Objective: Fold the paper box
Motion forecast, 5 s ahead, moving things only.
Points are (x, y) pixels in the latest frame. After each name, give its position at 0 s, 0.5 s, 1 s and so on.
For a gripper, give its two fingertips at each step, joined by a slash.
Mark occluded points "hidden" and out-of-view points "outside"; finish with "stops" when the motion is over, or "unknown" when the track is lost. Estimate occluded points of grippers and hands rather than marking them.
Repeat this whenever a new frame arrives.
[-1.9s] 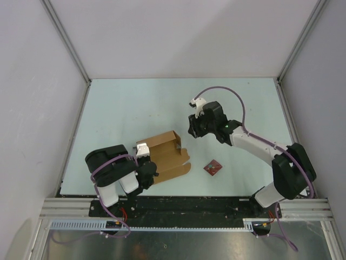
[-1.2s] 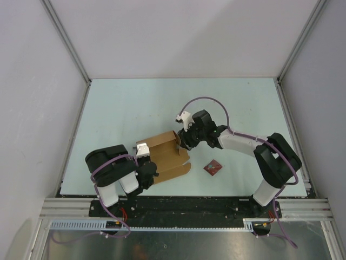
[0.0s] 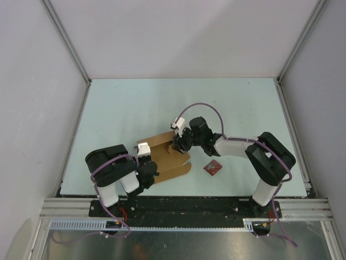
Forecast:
robot's left gripper: (140, 148)/(140, 148) (140, 148)/(140, 148) (140, 148)/(141, 148) (140, 149)/(141, 149) (140, 150)/(140, 150) (140, 150)/(140, 150) (141, 150)/(142, 150) (139, 151)/(150, 149) (142, 151)/(156, 150) (141, 153)/(156, 153) (121, 145)/(134, 142)
robot's right gripper: (173, 147)/(177, 140) (172, 147)/(176, 140) (171, 144)/(176, 139) (172, 141)/(175, 138) (173, 140)/(174, 138) stops

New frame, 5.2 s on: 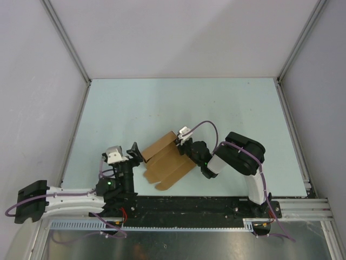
robot's left gripper: (121, 146)/(135, 142) (121, 145)/(134, 141) (123, 137)/(134, 133) (138, 132)/(149, 131) (146, 132)/(151, 132) (149, 139)/(150, 139) (151, 144)/(151, 144) (152, 146)/(152, 146) (152, 147)/(152, 147) (150, 147)/(152, 147) (145, 143)/(151, 144)
robot's right gripper: (174, 138)/(174, 138) (171, 140)/(176, 136) (170, 139)/(177, 133) (174, 146)/(180, 140) (169, 156)/(173, 152) (159, 165)/(163, 160) (152, 167)/(157, 160) (144, 170)/(150, 163) (140, 172)/(148, 163) (139, 165)/(149, 157) (143, 168)/(152, 159)

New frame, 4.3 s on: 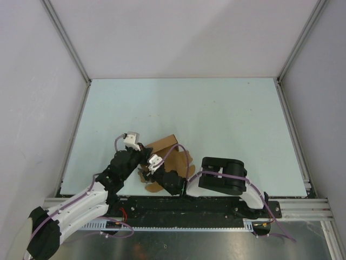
robot's left gripper: (151, 147)/(151, 148) (147, 145)/(151, 146) (138, 139)/(144, 139) (132, 150)/(139, 149) (134, 154)/(144, 153) (137, 161)/(151, 162) (136, 162)/(146, 162) (136, 160)/(149, 161) (132, 166)/(148, 165) (131, 163)/(142, 161) (134, 162)/(143, 160)
robot's right gripper: (139, 167)/(147, 159) (141, 167)/(150, 159) (151, 165)/(161, 156) (186, 127)/(197, 122) (177, 135)/(186, 130) (177, 132)/(186, 127) (175, 132)/(184, 127) (174, 129)/(183, 124) (176, 127)/(185, 122) (176, 127)/(184, 122) (173, 126)/(180, 120)

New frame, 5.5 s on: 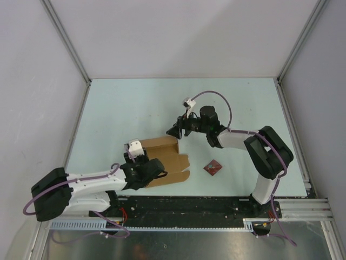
brown cardboard box: (161, 162) (160, 161) (160, 160) (160, 159) (161, 158) (164, 157) stops
robot's left gripper: (133, 157)/(142, 154) (135, 155)/(144, 153) (137, 153)/(147, 151) (140, 149)/(150, 147) (142, 149)/(152, 147) (146, 146)/(155, 145) (146, 146)/(156, 146) (148, 146)/(156, 147) (149, 147)/(156, 147) (148, 147)/(156, 148) (146, 148)/(158, 149)
robot's right gripper: (167, 131)/(173, 125) (163, 134)/(169, 127) (162, 136)/(167, 129) (162, 137)/(167, 130) (161, 136)/(166, 130) (162, 137)/(166, 131) (162, 137)/(166, 132) (163, 137)/(166, 132) (163, 137)/(166, 133) (165, 134)/(169, 129) (164, 134)/(168, 129)

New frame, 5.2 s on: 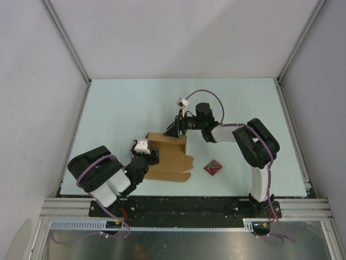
brown cardboard box: (167, 157) (167, 157) (168, 157) (169, 157) (169, 157) (169, 157) (169, 157) (169, 157) (169, 157) (169, 157) (173, 152)
robot's left gripper: (145, 146)/(158, 148) (147, 142)/(159, 143) (149, 141)/(162, 143) (145, 140)/(160, 142) (140, 144)/(153, 145) (139, 144)/(152, 145) (138, 144)/(152, 144) (137, 143)/(151, 144) (136, 143)/(150, 144) (135, 143)/(149, 143) (134, 137)/(149, 137)
robot's right gripper: (164, 133)/(167, 129) (164, 134)/(167, 129) (164, 133)/(168, 129) (165, 133)/(168, 128) (167, 135)/(170, 129) (173, 135)/(176, 125) (174, 145)/(178, 131) (175, 145)/(179, 130) (176, 145)/(179, 134) (177, 144)/(179, 137) (182, 140)/(185, 132)

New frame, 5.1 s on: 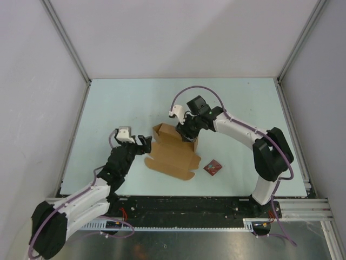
brown cardboard box: (174, 151) (179, 149) (181, 148) (181, 148) (181, 148) (187, 144) (194, 140) (196, 143) (194, 150) (194, 157) (194, 164)
robot's left gripper: (135, 136)/(150, 136) (144, 127)/(159, 131) (148, 119)/(161, 123) (151, 116)/(163, 117) (150, 119)/(164, 120) (150, 101)/(163, 107) (168, 102)/(176, 113) (182, 124)/(189, 137) (162, 145)/(172, 158) (162, 135)/(174, 146) (166, 136)/(175, 148)
robot's right gripper: (184, 140)/(187, 132) (188, 140)/(192, 133) (192, 138)/(196, 131) (191, 138)/(196, 131) (192, 138)/(196, 131) (196, 135)/(201, 128) (207, 132)/(212, 126) (207, 133)/(212, 127) (205, 142)/(211, 136) (206, 153)/(212, 147) (207, 159)/(213, 152)

